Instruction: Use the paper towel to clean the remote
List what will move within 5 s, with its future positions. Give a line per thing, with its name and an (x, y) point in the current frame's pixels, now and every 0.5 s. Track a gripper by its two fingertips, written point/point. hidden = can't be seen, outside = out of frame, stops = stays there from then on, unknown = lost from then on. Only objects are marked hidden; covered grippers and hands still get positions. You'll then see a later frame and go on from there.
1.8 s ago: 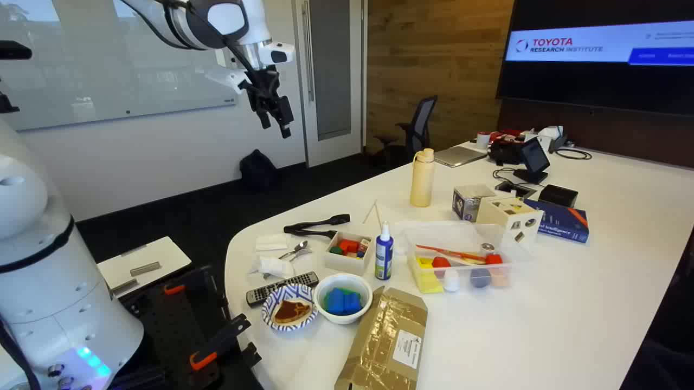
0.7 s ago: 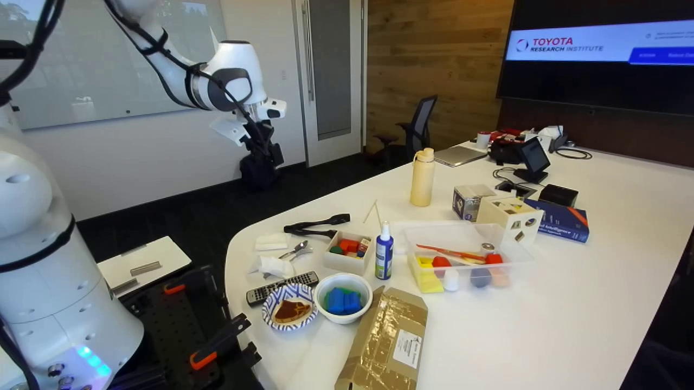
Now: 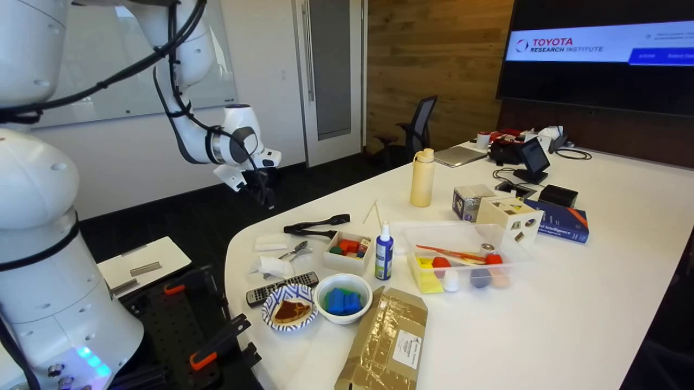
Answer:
white paper towel: (272, 242) (272, 242) (272, 242) (272, 241) (271, 237) (274, 228) (280, 221) (281, 249) (283, 267) (287, 274) (290, 275)
gripper: (272, 213)/(258, 203) (268, 222)/(256, 213) (271, 233)/(258, 223) (270, 246)/(258, 235) (268, 243)/(262, 238) (268, 228)/(268, 228) (275, 224)/(274, 224) (277, 251)/(277, 251) (276, 271)/(276, 271) (281, 274)/(281, 274) (284, 274)/(284, 273)

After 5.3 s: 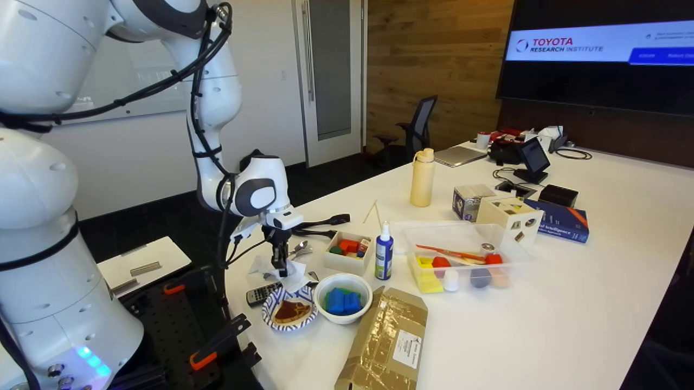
white paper towel: (291, 275) (295, 271) (288, 274) (283, 275) (276, 281) (267, 288) (273, 286) (288, 280) (300, 274) (299, 273) (288, 278)
gripper: (285, 275)/(285, 274) (294, 275)/(294, 274) (286, 279)/(286, 279) (282, 280)/(282, 280) (275, 286)/(275, 286) (257, 297)/(258, 296) (262, 294)/(262, 294) (284, 287)/(285, 287) (297, 280)/(297, 280) (297, 280)/(297, 280) (281, 282)/(281, 282)

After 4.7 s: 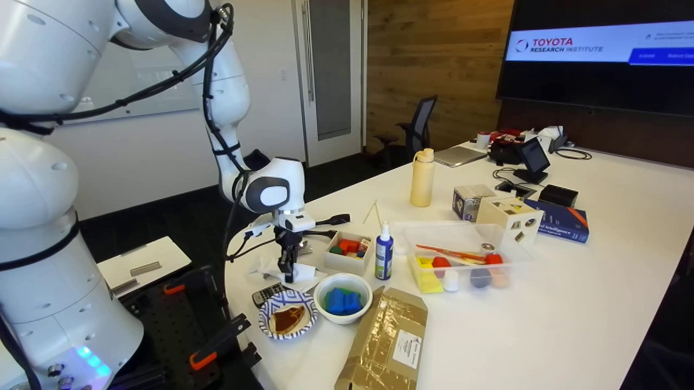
white paper towel: (296, 273) (282, 282) (270, 288) (274, 286) (288, 280) (302, 276) (303, 269) (288, 250) (279, 241) (276, 240) (273, 239)
gripper: (291, 281)/(291, 280) (272, 285)/(273, 284) (255, 291)/(255, 291) (261, 289)/(262, 289) (279, 284)/(280, 284) (295, 280)/(295, 280) (300, 273)/(300, 272) (280, 251)/(280, 251) (266, 237)/(266, 237) (270, 242)/(264, 239) (278, 240)/(261, 232)

